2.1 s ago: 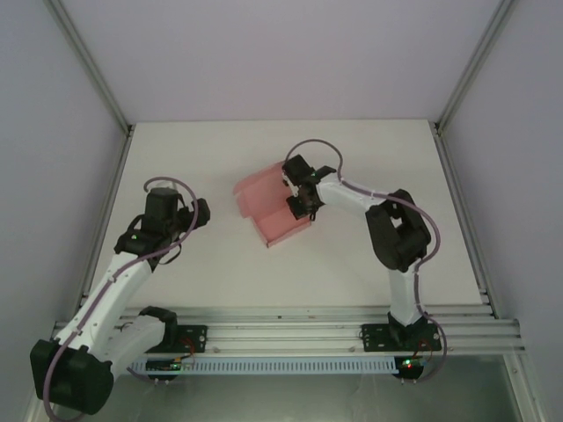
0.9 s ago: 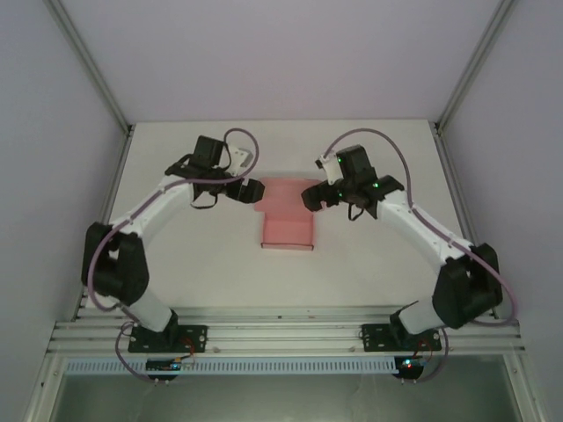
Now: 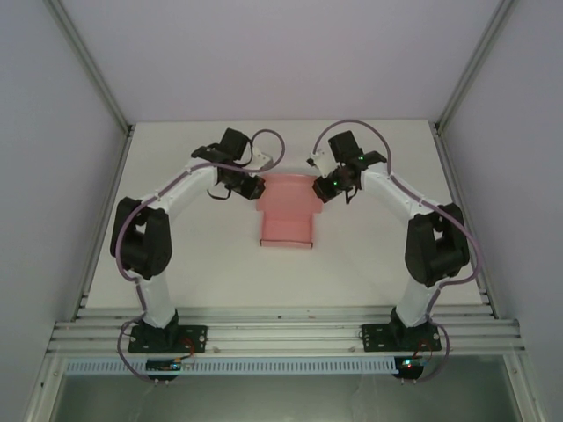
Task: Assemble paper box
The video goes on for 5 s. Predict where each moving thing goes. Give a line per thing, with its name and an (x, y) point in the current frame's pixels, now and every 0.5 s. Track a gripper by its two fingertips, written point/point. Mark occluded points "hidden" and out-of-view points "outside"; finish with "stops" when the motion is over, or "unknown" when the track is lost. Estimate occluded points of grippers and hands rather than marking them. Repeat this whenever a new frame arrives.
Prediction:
pink paper box: (288, 209) (288, 205) (283, 207) (277, 214) (277, 222) (279, 232) (281, 241) (281, 243) (279, 248) (277, 251) (277, 253)
robot's left gripper: (262, 190)/(262, 190) (264, 178)/(264, 178) (261, 183)/(261, 183) (253, 194)/(254, 194) (254, 206)/(254, 206) (258, 218)/(258, 218) (257, 229)/(258, 229) (253, 235)/(254, 235) (252, 244)/(256, 245) (234, 238)/(245, 241) (221, 218)/(252, 216)
robot's right gripper: (316, 188)/(317, 188) (319, 180)/(319, 180) (307, 187)/(308, 187) (300, 195)/(301, 195) (301, 209)/(302, 209) (304, 219)/(307, 219) (302, 236)/(311, 238) (293, 260)/(321, 254) (309, 251)/(335, 244) (297, 234)/(326, 231) (284, 245)/(311, 238)

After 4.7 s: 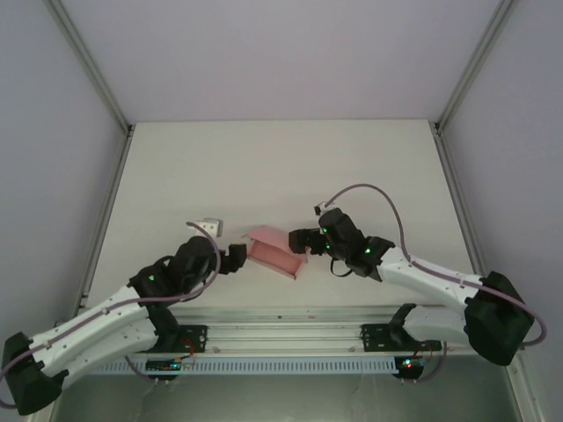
pink paper box: (277, 251) (277, 254) (279, 253) (281, 246) (281, 243) (281, 240) (287, 234) (294, 229) (301, 223) stops
robot's left gripper: (214, 238)/(241, 241) (229, 223)/(259, 220) (249, 233)/(267, 232) (260, 232)/(264, 232) (261, 232)/(262, 231) (257, 233)/(258, 232) (259, 231)/(259, 231) (254, 224)/(262, 220) (250, 196)/(271, 207) (280, 202)/(295, 234) (284, 204)/(293, 228)
robot's right gripper: (292, 234)/(320, 231) (282, 252)/(308, 242) (284, 255)/(309, 244) (292, 250)/(317, 240) (307, 233)/(331, 238) (292, 234)/(312, 244) (282, 225)/(288, 231) (287, 222)/(292, 227) (302, 212)/(308, 219) (309, 203)/(313, 214) (307, 209)/(311, 221)

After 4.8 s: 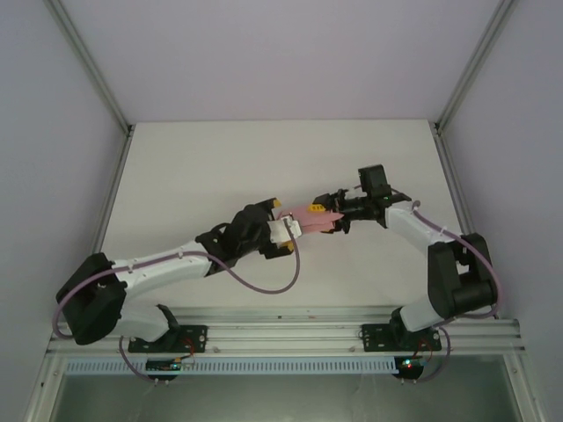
pink paper box: (306, 222) (300, 220) (293, 218) (287, 218) (283, 224) (282, 227) (280, 232) (279, 230) (284, 227) stops
robot's left gripper: (280, 203)/(292, 235) (289, 211)/(293, 224) (285, 206)/(289, 219) (270, 215)/(273, 228) (266, 222)/(270, 233) (266, 224)/(269, 234) (264, 228)/(267, 238) (263, 226)/(267, 236) (268, 223)/(272, 234) stops
robot's right gripper: (308, 209)/(311, 221) (307, 207)/(311, 219) (308, 200)/(318, 228) (330, 193)/(348, 210) (318, 204)/(337, 191) (300, 221)/(313, 195) (301, 212)/(307, 197) (301, 207)/(301, 207) (306, 205)/(306, 205) stops

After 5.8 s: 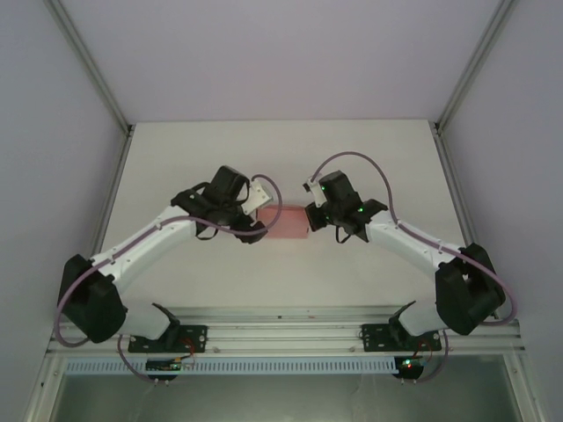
robot's left gripper: (245, 203)/(262, 225) (247, 204)/(254, 210) (253, 207)/(253, 207) (252, 212)/(252, 212) (253, 212)/(253, 212) (251, 211)/(251, 211) (252, 220)/(253, 220) (256, 219)/(256, 219) (252, 221)/(258, 222) (239, 208)/(259, 205) (261, 215)/(262, 214)
robot's right gripper: (308, 208)/(308, 208) (307, 209)/(307, 209) (306, 208)/(306, 208) (302, 213)/(303, 213) (303, 214)/(304, 214) (301, 215)/(302, 215) (302, 217)/(304, 216) (295, 209)/(325, 199) (302, 209)/(318, 208) stops

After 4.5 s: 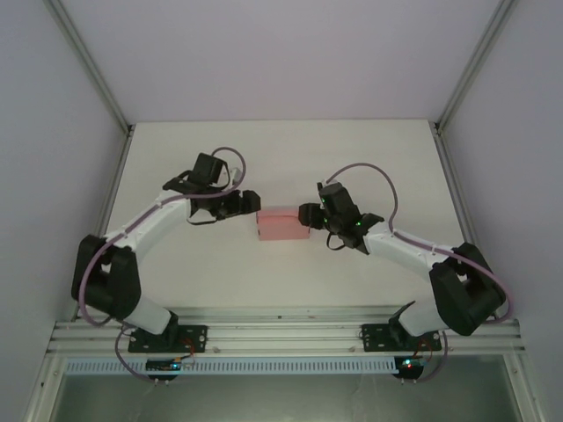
pink paper box: (283, 222) (285, 222) (287, 219) (286, 218) (283, 218) (283, 218) (283, 218) (285, 218) (289, 219) (293, 224) (294, 227)
robot's left gripper: (240, 209)/(259, 205) (261, 214)/(262, 214) (261, 215)/(262, 215) (258, 210)/(263, 209) (235, 190)/(261, 189) (185, 213)/(214, 206) (182, 217)/(211, 210) (181, 217)/(210, 210) stops
robot's right gripper: (302, 209)/(317, 209) (303, 211)/(315, 211) (305, 208)/(310, 207) (304, 205)/(312, 204) (304, 202)/(326, 201) (294, 205)/(313, 181) (283, 226)/(279, 196) (278, 233)/(274, 212) (285, 215)/(283, 204) (286, 228)/(285, 209) (288, 244)/(288, 211)

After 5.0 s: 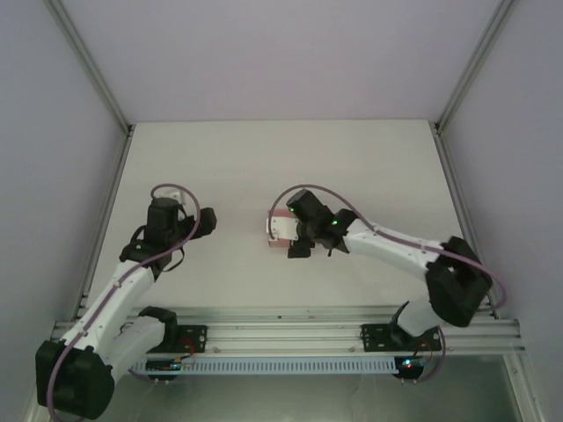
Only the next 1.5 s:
robot's left gripper: (177, 218)/(207, 210) (161, 212)/(193, 209) (154, 205)/(185, 201) (157, 195)/(187, 193)
robot's right gripper: (288, 243)/(289, 211) (352, 202)/(383, 192) (364, 209)/(393, 206) (369, 198)/(398, 198)

